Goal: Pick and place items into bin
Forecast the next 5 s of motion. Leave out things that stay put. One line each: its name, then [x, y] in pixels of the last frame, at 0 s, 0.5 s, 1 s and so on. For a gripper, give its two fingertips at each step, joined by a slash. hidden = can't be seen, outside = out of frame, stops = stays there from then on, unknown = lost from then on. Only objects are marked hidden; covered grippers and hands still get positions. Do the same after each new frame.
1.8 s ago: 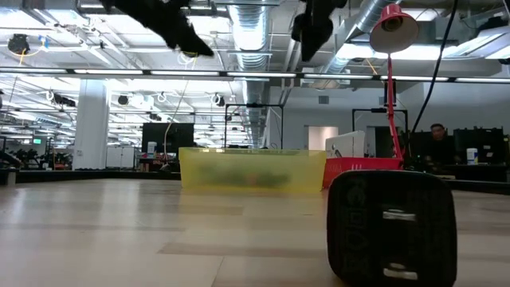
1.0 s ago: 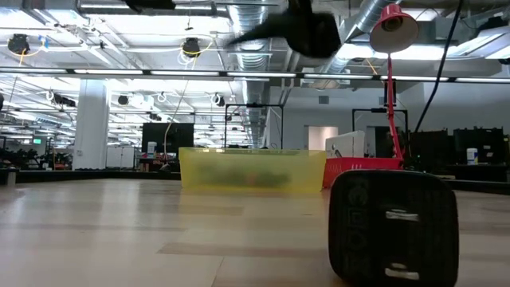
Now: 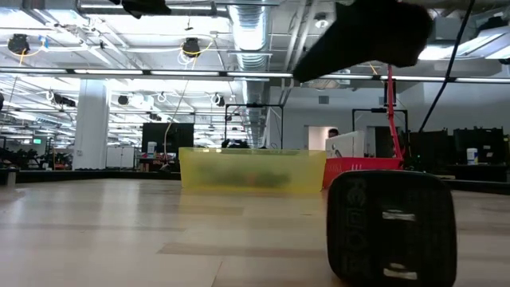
black plug adapter: [392, 229] [393, 229] [394, 229] [392, 229] [388, 227] [383, 226] [379, 224] [344, 214] [276, 113] [261, 33] [271, 13]
robot's left gripper: [170, 11]/[164, 4] [169, 7]/outside [169, 8]/outside [168, 9]/outside [168, 9]/[161, 0] [168, 9]/[161, 0] [168, 9]/outside [168, 9]/outside [170, 8]/outside [186, 37]/[181, 27] [221, 28]/[214, 14]
robot's right gripper: outside/[295, 74] [384, 11]/[354, 87] [351, 145]/[330, 176] [385, 159]/[347, 188] [415, 184]/[363, 198] [400, 190]/[367, 198] [392, 192]/[370, 199] [358, 190]/[343, 193] [282, 115]/[280, 123] [264, 1]/[260, 15] [282, 2]/[274, 8]

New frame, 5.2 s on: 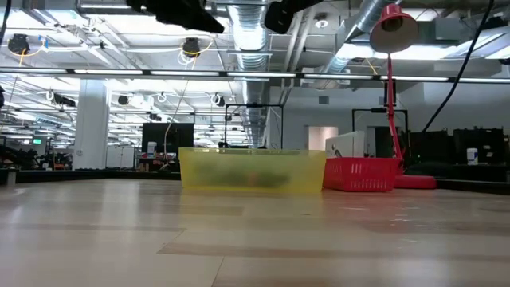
black plug adapter: [278, 18] [272, 21] [269, 22] [269, 23] [265, 17] [258, 9] [255, 7] [254, 8] [246, 31] [236, 59] [226, 87]
robot's left gripper: [222, 29]/[214, 26] [227, 20]/[218, 35] [252, 29]/[241, 52] [257, 2]/[247, 28] outside/[249, 22] outside/[250, 24] outside/[252, 27] [264, 3]/[256, 25] [260, 12]/[252, 30] [251, 31]/[243, 45] [234, 78]/[230, 87]
robot's right gripper: [284, 11]/[277, 15] [279, 16]/[273, 20] [275, 16]/[270, 20] [275, 17]/[270, 21] [272, 14]/[268, 18] [265, 2]/[260, 8] outside/[257, 3] outside/[257, 2] outside/[254, 0] [284, 37]/[280, 36] [331, 77]/[328, 73]

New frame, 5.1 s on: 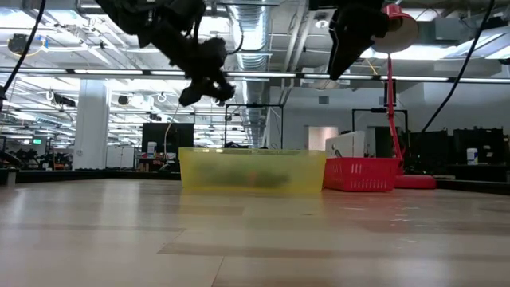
black plug adapter: [224, 92] [218, 106] [227, 124] [232, 138] [232, 160] [231, 173] stops
robot's left gripper: [228, 87]/[225, 95] [222, 100]/[221, 105] [231, 125]/[231, 129] [234, 129]/[235, 136] [233, 126]/[235, 131] [207, 56]/[209, 54] outside [120, 27]/[118, 14] [130, 42]/[128, 29] [141, 71]/[140, 58] [143, 77]/[142, 66]
robot's right gripper: [332, 79]/[329, 75] [324, 82]/[325, 77] [324, 83]/[325, 78] [324, 83]/[325, 78] [323, 82]/[325, 79] [303, 72]/[311, 76] outside/[269, 3] outside outside outside/[397, 9] [427, 13]/[397, 45]

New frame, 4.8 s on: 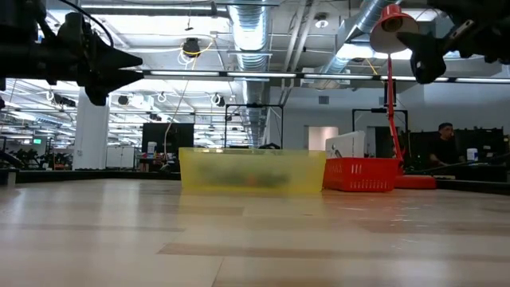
robot's left gripper: [143, 74]/[142, 62] [143, 79]/[142, 68] [142, 88]/[142, 79] stops
robot's right gripper: outside/[397, 33] [426, 26]/[397, 56] [426, 49]/[399, 78] [426, 54]/[400, 83] stops

